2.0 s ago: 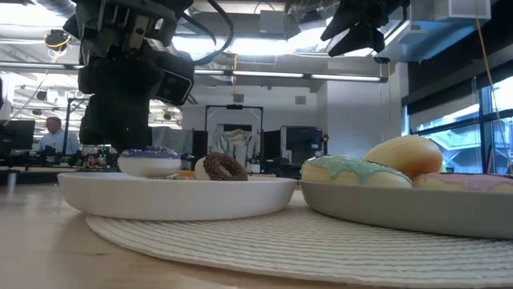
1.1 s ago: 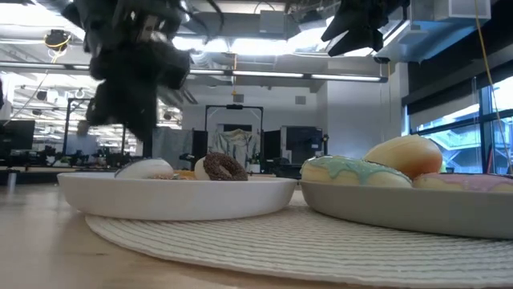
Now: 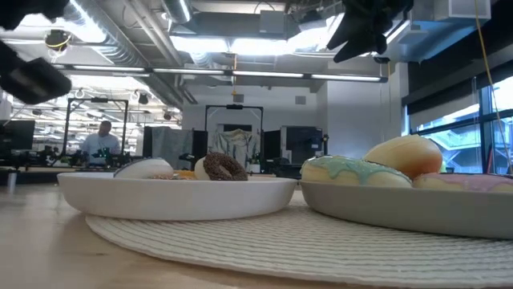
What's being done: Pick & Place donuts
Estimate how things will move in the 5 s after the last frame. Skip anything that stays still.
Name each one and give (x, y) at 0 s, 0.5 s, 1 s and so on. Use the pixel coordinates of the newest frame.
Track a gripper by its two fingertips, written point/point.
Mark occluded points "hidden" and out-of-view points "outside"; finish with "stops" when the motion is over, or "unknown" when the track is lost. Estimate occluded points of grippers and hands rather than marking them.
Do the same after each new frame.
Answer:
large chocolate donut with pink drizzle: hidden hidden hidden hidden hidden hidden hidden (155, 86) (263, 32) (277, 12) (280, 7)
robot's left gripper: outside outside outside outside outside outside outside (147, 79)/(146, 77) (254, 21)/(255, 20) (263, 13)/(264, 12) (268, 5)/(269, 4)
robot's right gripper: (328, 49)/(334, 61) (330, 51)/(336, 63) (330, 51)/(336, 63) (330, 51)/(335, 63) (331, 53)/(336, 64) (332, 53)/(336, 64) (331, 53)/(336, 64) (328, 49)/(334, 61) outside/(310, 13) (293, 0)/(302, 11) (289, 3)/(295, 9)

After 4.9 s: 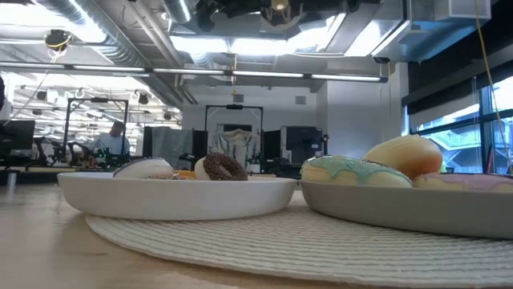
large chocolate donut with pink drizzle: (281, 7) (279, 8) (293, 10) (367, 23) (417, 52) (449, 115) (464, 155) (471, 161) stops
robot's left gripper: (267, 6)/(269, 5) (267, 6)/(270, 4) outside outside outside (252, 2)/outside outside outside (251, 4)/outside outside (204, 8)/outside
robot's right gripper: (291, 4)/(298, 11) (290, 6)/(292, 8) (292, 6)/(293, 7) (386, 18)/(384, 21) (422, 39)/(421, 42) (487, 100)/(485, 104) (500, 139)/(497, 142) (510, 129)/(495, 151) (449, 63)/(449, 86) (384, 27)/(384, 46) (403, 27)/(398, 44)

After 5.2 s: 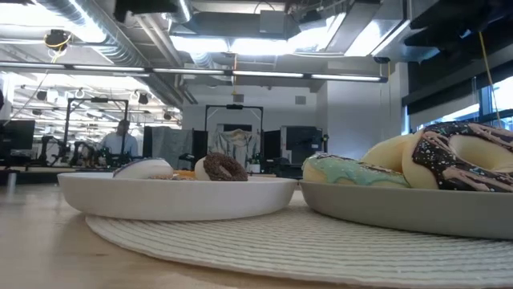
robot's left gripper: (179, 10)/outside (148, 21)/(151, 8) (146, 33)/(141, 13) (141, 52)/(136, 34) (144, 71)/(141, 54) (144, 81)/(142, 66) (144, 86)/(144, 74) stops
robot's right gripper: (409, 29)/(404, 44) (404, 39)/(403, 51) (395, 13)/(390, 29) (371, 26)/(367, 41) (385, 45)/(380, 59) (412, 36)/(405, 52) (400, 61)/(395, 74) (397, 69)/(392, 82) (397, 73)/(392, 86) stops

